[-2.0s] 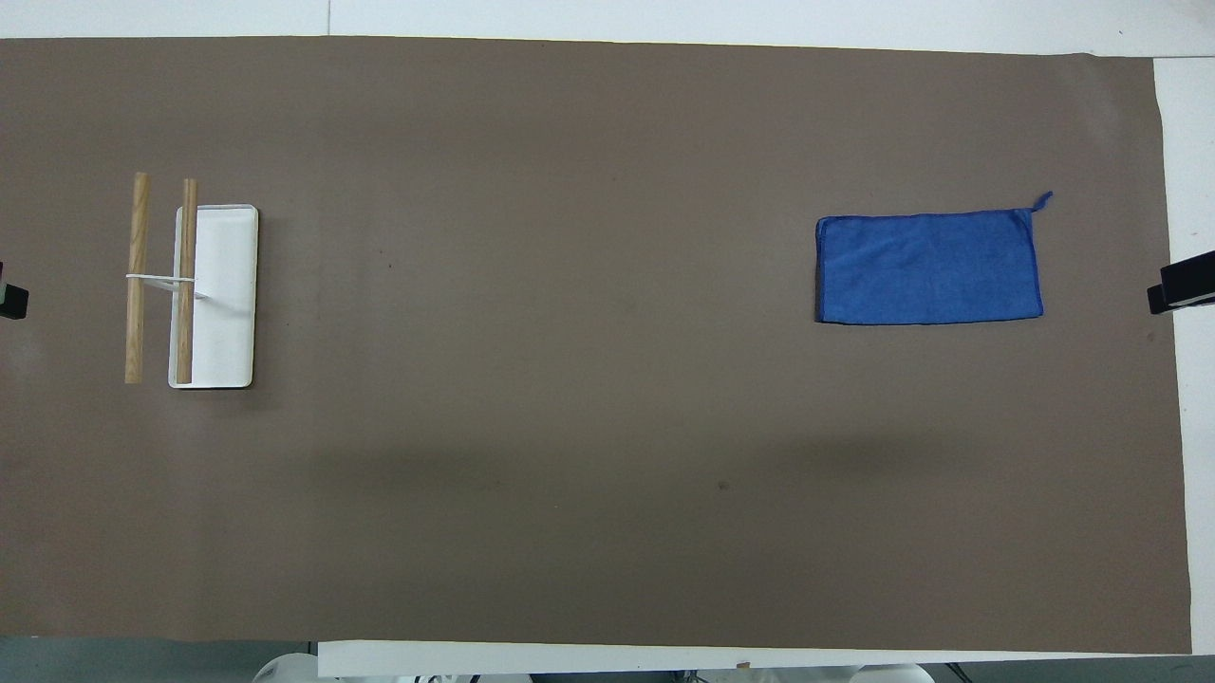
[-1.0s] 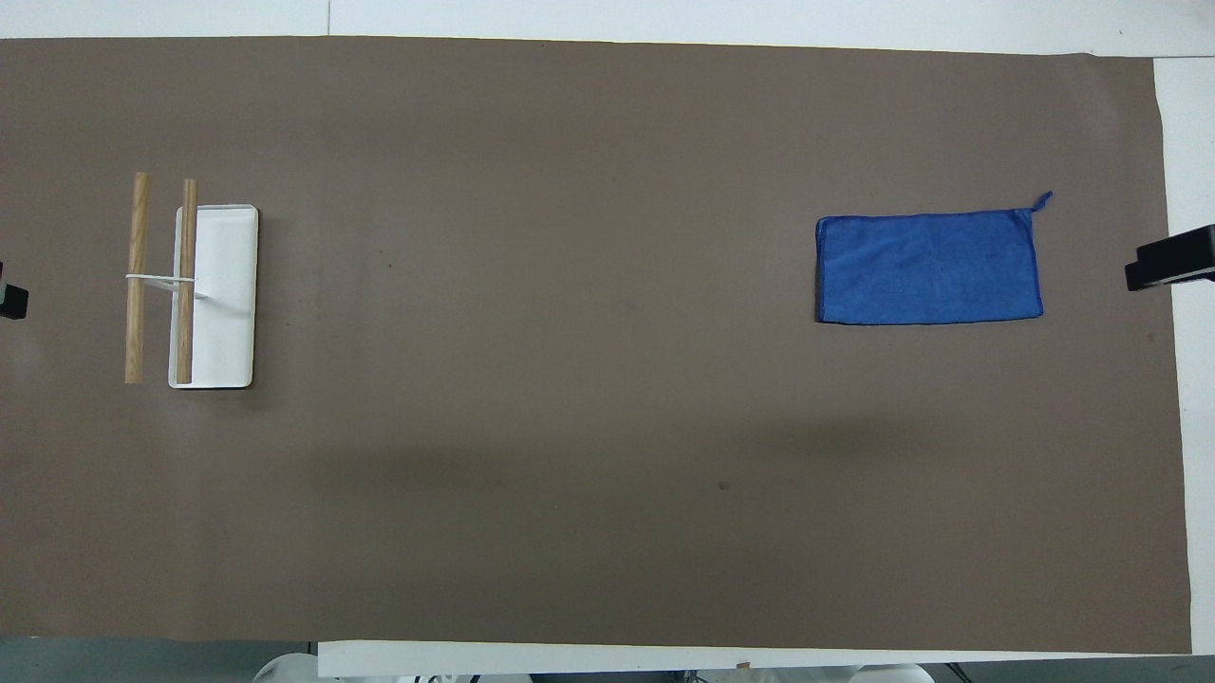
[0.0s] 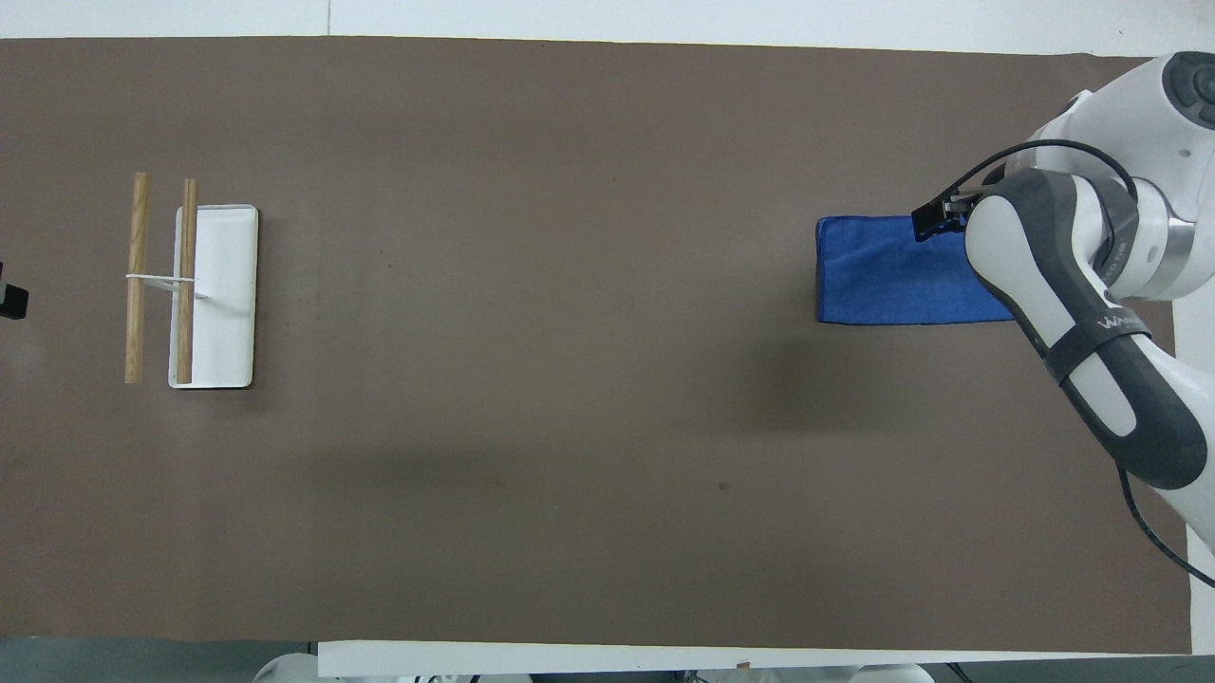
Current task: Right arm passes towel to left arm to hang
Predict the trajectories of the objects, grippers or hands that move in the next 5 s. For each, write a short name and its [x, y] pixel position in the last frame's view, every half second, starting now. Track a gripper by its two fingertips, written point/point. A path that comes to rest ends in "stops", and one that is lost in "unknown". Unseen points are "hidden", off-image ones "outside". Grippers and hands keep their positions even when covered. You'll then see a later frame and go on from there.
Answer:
blue towel: [928, 268] [928, 268] [928, 268] [927, 268] [923, 269] [871, 271] [749, 282] [597, 299] [558, 283] [520, 314] [501, 334]
robot's left gripper: [10, 304]/outside [10, 304]/outside [10, 304]/outside [10, 304]/outside [10, 304]/outside [14, 311]/outside [7, 322]/outside [96, 313]/outside [377, 275]/[302, 347] [414, 219]/[351, 295] [485, 211]/[429, 285]
robot's right gripper: [987, 228]/[918, 233] [968, 257]/[906, 264] [958, 265]/[903, 272] [944, 267]/[921, 271] [940, 268]/[937, 268] [904, 246]/[901, 246] [776, 251]/[774, 249] [631, 263]/[630, 259] [595, 253]/[593, 249] [549, 285]/[547, 282] [532, 302]/[531, 298]

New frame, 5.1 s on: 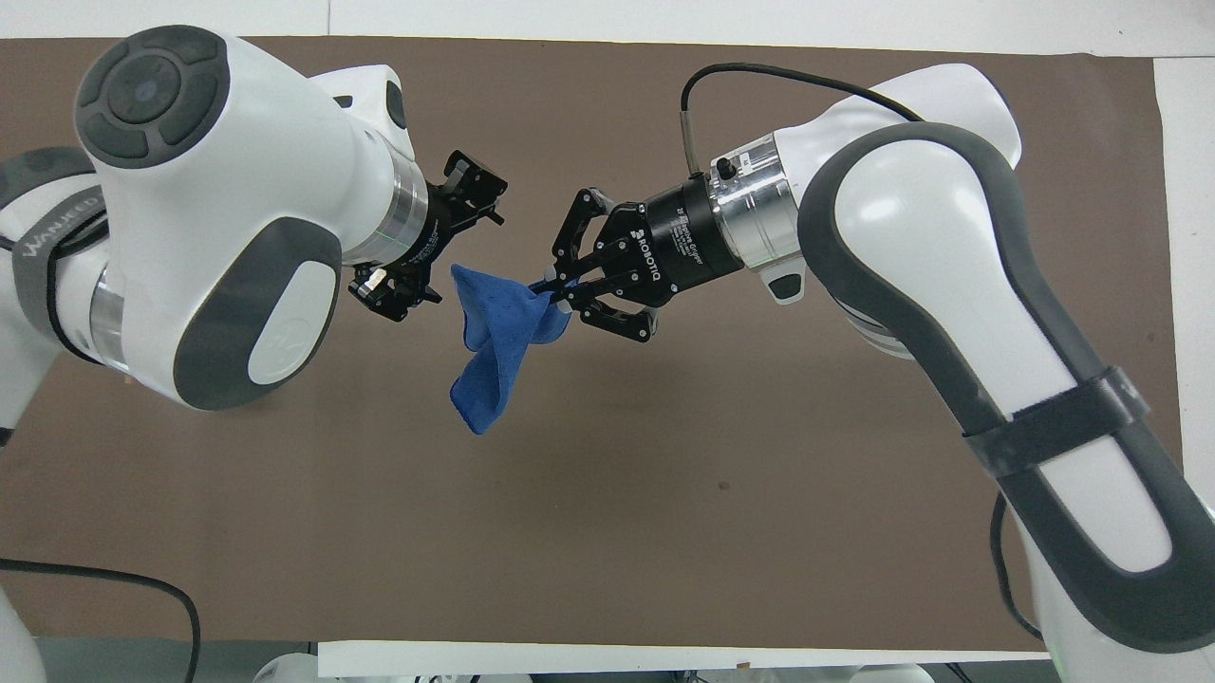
blue towel: [499, 336] [503, 338] [505, 340] [469, 303] [359, 247] [242, 212] [219, 241] [154, 227] [152, 229] [172, 230] [190, 228]
robot's left gripper: [487, 210]/[432, 283] [478, 242]/[447, 281] [468, 267]/[467, 269] [433, 263]/[432, 264] [350, 222]/[349, 224] [200, 184]/[199, 186] [111, 182]/[110, 184] [6, 195]/[6, 197] [19, 244]/[19, 246] [14, 271]/outside [36, 246]/outside
robot's right gripper: [532, 303]/[530, 299] [534, 306]/[532, 302] [535, 306]/[533, 302] [584, 323]/[557, 275] [853, 272]/[775, 237] [1120, 244]/[1007, 243] outside/[1090, 271] outside/[1099, 259] outside/[1104, 272] outside/[1107, 285] outside/[1102, 292]

